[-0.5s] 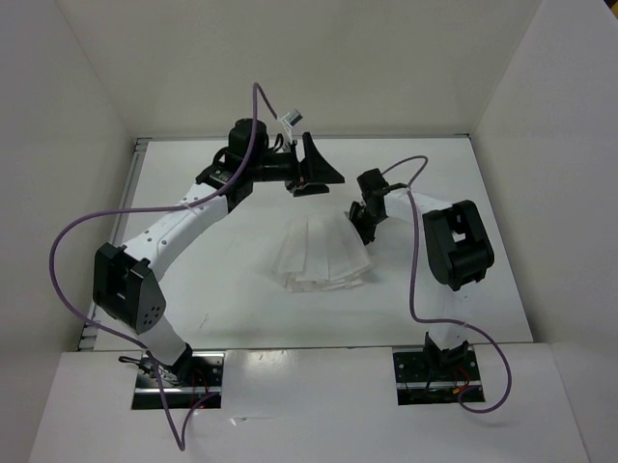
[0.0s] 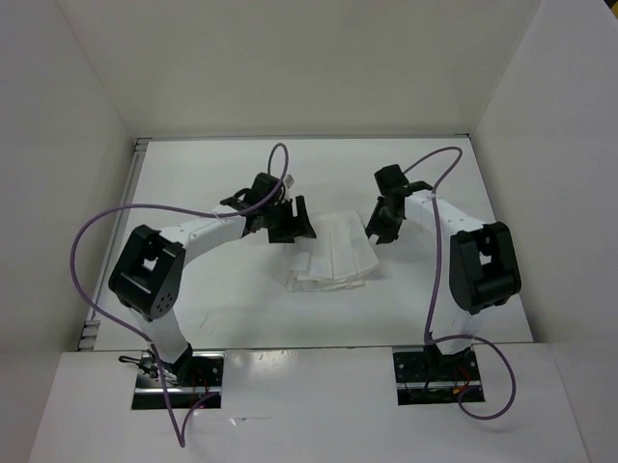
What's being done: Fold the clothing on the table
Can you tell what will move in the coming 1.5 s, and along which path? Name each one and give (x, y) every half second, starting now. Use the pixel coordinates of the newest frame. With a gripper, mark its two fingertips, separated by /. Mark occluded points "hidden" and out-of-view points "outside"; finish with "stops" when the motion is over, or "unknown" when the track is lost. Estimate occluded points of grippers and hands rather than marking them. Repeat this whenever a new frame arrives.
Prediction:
white pleated skirt: (328, 252) (344, 255) stops
robot's left gripper: (295, 240)/(315, 235) (305, 262)/(324, 260) (301, 266)/(324, 265) (283, 256)/(301, 260)
robot's right gripper: (370, 238)/(377, 241) (366, 205)/(374, 209) (358, 247)/(366, 249) (374, 231)/(392, 239)

